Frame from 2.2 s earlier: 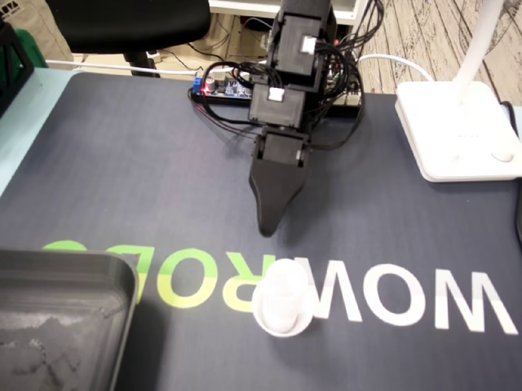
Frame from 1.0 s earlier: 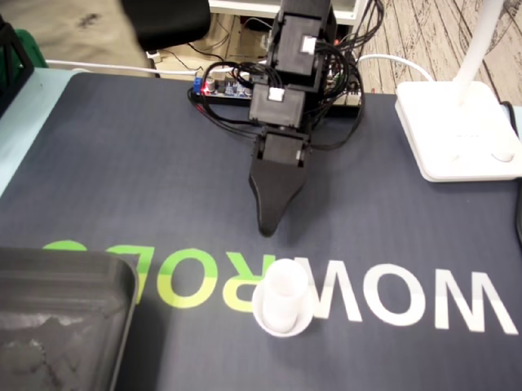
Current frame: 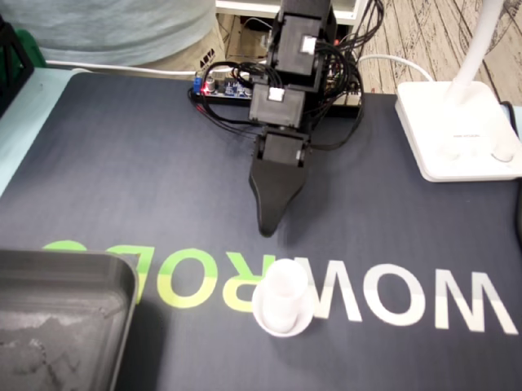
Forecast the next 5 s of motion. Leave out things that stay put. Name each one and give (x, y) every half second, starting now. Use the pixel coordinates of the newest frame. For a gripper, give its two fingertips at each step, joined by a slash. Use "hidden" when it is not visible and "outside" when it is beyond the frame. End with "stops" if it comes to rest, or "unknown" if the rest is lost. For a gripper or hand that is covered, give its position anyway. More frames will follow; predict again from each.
black robot gripper: (266, 233)/(268, 235) (266, 233)/(268, 235) (266, 233)/(268, 235) (266, 233)/(268, 235) (266, 233)/(268, 235) (267, 235)/(270, 237) (268, 237)/(272, 239) (256, 244)/(294, 247) (245, 251)/(316, 255) (245, 277)/(338, 281) (247, 313)/(337, 318)

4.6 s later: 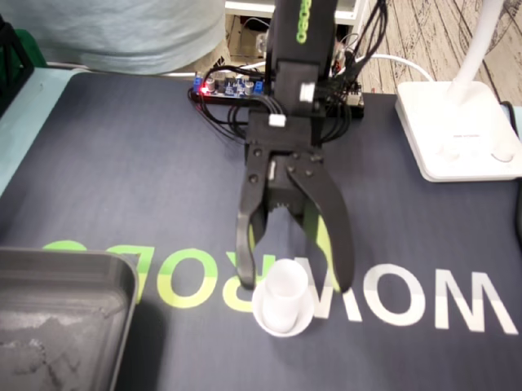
white plastic tube: (284, 295) (284, 295) (284, 295) (284, 295) (284, 295) (279, 293) (273, 280) (267, 266) (263, 257) hidden hidden
black robot gripper: (249, 288)/(343, 291) (247, 319)/(335, 324) (244, 327)/(328, 331) (248, 328)/(329, 333) (252, 329)/(312, 336) (257, 330)/(297, 336) (252, 322)/(292, 327) (244, 313)/(289, 317) (240, 307)/(287, 310) outside outside

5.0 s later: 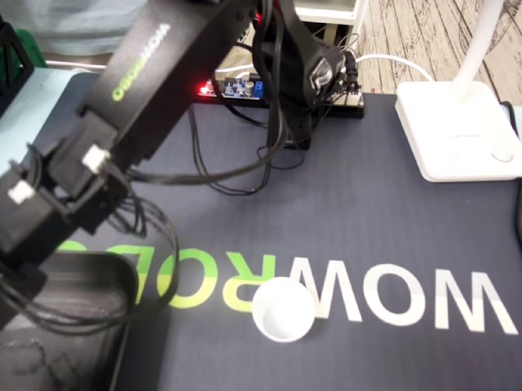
white plastic tube: hidden hidden hidden (12, 330) (165, 300) (287, 281) (285, 304) stops
black robot gripper: outside outside outside outside outside (265, 321)/(308, 326) (262, 341)/(304, 344) (261, 295)/(315, 286) (260, 250)/(326, 229) (260, 223)/(329, 198) (262, 225)/(319, 205)

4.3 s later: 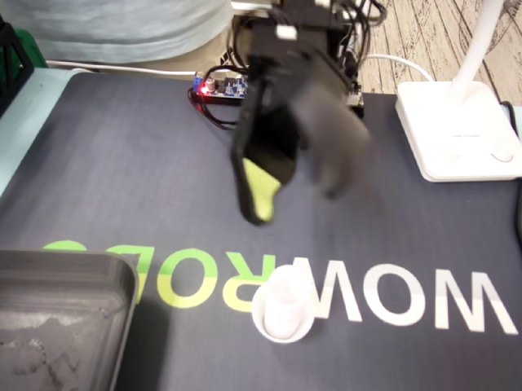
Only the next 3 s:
black robot gripper: (259, 222)/(333, 195) (261, 224)/(323, 202) (264, 226)/(313, 209) (266, 228)/(303, 216) (268, 230)/(293, 223) (270, 232)/(283, 231) (272, 234)/(275, 236)

